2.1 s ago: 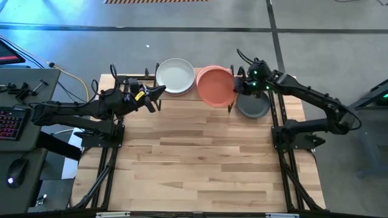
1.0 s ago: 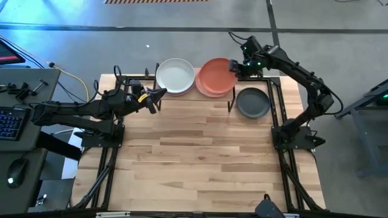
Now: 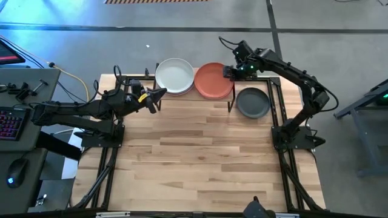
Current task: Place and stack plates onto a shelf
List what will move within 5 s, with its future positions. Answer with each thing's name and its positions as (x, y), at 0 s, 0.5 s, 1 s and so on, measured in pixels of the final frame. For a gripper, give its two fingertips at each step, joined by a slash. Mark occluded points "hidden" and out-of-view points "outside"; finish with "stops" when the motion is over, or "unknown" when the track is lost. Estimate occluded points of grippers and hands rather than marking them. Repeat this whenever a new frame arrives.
robot's left gripper: (167, 89)/(167, 89) (167, 89)/(167, 89) (167, 89)/(167, 89) (167, 89)/(167, 89) (167, 89)/(167, 89) (167, 89)/(167, 89) (165, 87)/(165, 87) (158, 85)/(158, 85) (154, 87)/(154, 87) (156, 99)/(156, 99) (153, 96)/(153, 96)
robot's right gripper: (230, 81)/(231, 81) (230, 81)/(234, 81) (234, 79)/(238, 78) (246, 82)/(247, 81) (239, 76)/(239, 76) (234, 78)/(234, 78) (234, 79)/(234, 79) (248, 83)/(248, 83) (253, 91)/(253, 91) (238, 103)/(238, 103) (237, 103)/(237, 103)

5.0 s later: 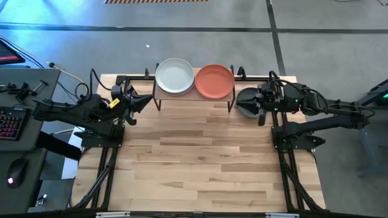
robot's right gripper: (237, 103)/(237, 103) (237, 103)/(237, 103) (242, 100)/(242, 100) (266, 113)/(266, 113) (260, 112)/(261, 112) (259, 113)/(263, 117) (261, 113)/(264, 117) (258, 113)/(261, 117) stops

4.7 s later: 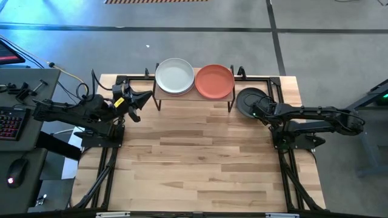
dark gray plate: (253, 102) (253, 102) (253, 102) (252, 102) (251, 102) (250, 101) (250, 99) (258, 88) (250, 75) (243, 62) (232, 69)
robot's left gripper: (152, 92)/(152, 92) (154, 96)/(154, 96) (155, 99)/(155, 99) stops
robot's right gripper: (258, 113)/(261, 117) (258, 113)/(260, 117) (257, 113)/(260, 117) (258, 114)/(259, 116) (259, 115)/(259, 115) (258, 115)/(258, 115) (262, 107)/(262, 107) (271, 99)/(271, 99) (282, 79)/(282, 79) (266, 63)/(266, 63) (248, 63)/(248, 63)

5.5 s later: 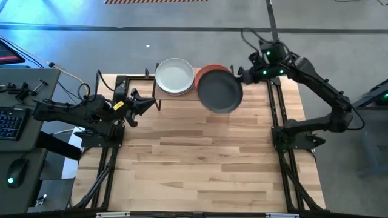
dark gray plate: (220, 91) (219, 116) (219, 123) (216, 130) (214, 127) (213, 125) (213, 124) stops
robot's left gripper: (156, 99)/(156, 99) (169, 105)/(169, 105) (178, 116)/(178, 116) (176, 117)/(176, 117) (176, 117)/(176, 117) (176, 117)/(176, 117) (168, 110)/(168, 110) (162, 105)/(162, 105) stops
robot's right gripper: (236, 80)/(236, 80) (232, 102)/(232, 102) (231, 107)/(231, 107) (228, 116)/(228, 116) (228, 114)/(228, 114) stops

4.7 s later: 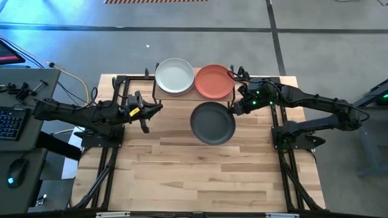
dark gray plate: (213, 124) (212, 121) (210, 116) (208, 99) (221, 79) (214, 80) (218, 80) (218, 79) (216, 80) stops
robot's right gripper: (227, 112)/(227, 112) (227, 111)/(227, 111) (227, 109)/(227, 109) (222, 92)/(222, 92) (241, 73)/(241, 73) (232, 71)/(232, 71) (234, 73)/(234, 73) (236, 72)/(236, 72) (231, 76)/(231, 76) stops

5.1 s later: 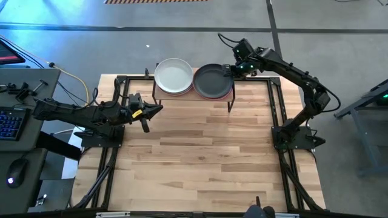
robot's left gripper: (163, 106)/(163, 106) (163, 106)/(163, 106) (163, 106)/(163, 106) (162, 104)/(162, 104) (162, 101)/(162, 101) (158, 95)/(158, 95) (159, 95)/(159, 95) (159, 94)/(159, 94) (159, 95)/(159, 95) (159, 97)/(159, 97) (148, 100)/(148, 100)
robot's right gripper: (229, 76)/(229, 76) (230, 76)/(230, 76) (227, 77)/(233, 76) (241, 84)/(248, 81) (244, 91)/(247, 89) (239, 98)/(238, 93) (239, 106)/(238, 102) (239, 104)/(238, 100) (239, 102)/(239, 102) stops

